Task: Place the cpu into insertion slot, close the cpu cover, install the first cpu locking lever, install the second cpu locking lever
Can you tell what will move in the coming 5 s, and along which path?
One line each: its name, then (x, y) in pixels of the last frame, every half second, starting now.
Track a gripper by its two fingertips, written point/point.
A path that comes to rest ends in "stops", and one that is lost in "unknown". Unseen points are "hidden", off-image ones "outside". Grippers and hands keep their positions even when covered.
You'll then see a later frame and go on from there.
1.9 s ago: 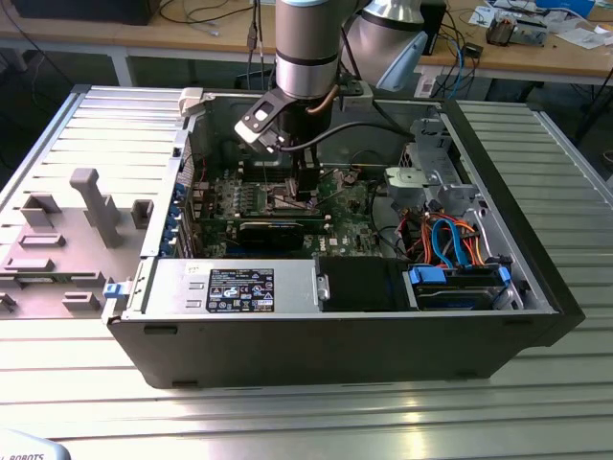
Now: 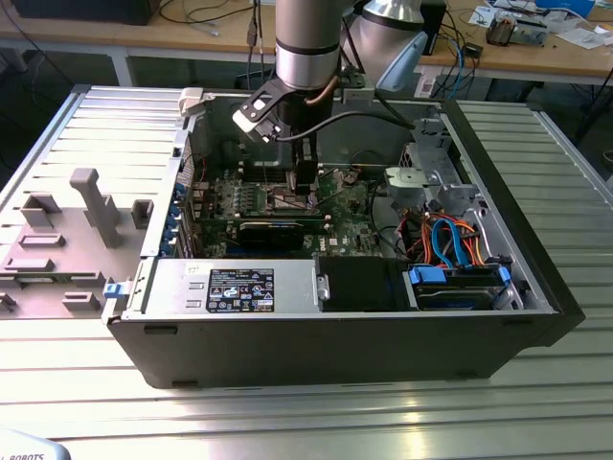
cpu chip: (303, 181) (303, 181) (303, 181) (302, 182) (301, 182) (301, 183) (300, 185) (297, 187) (293, 188) stops
gripper: (302, 194)/(300, 175) (302, 193)/(300, 174) (302, 193)/(300, 174) (301, 193)/(299, 175) (301, 194)/(298, 176) (300, 195)/(298, 177) (298, 198)/(296, 179) (296, 199)/(294, 181) (291, 200)/(289, 182) (290, 200)/(289, 183) (288, 205)/(288, 187)

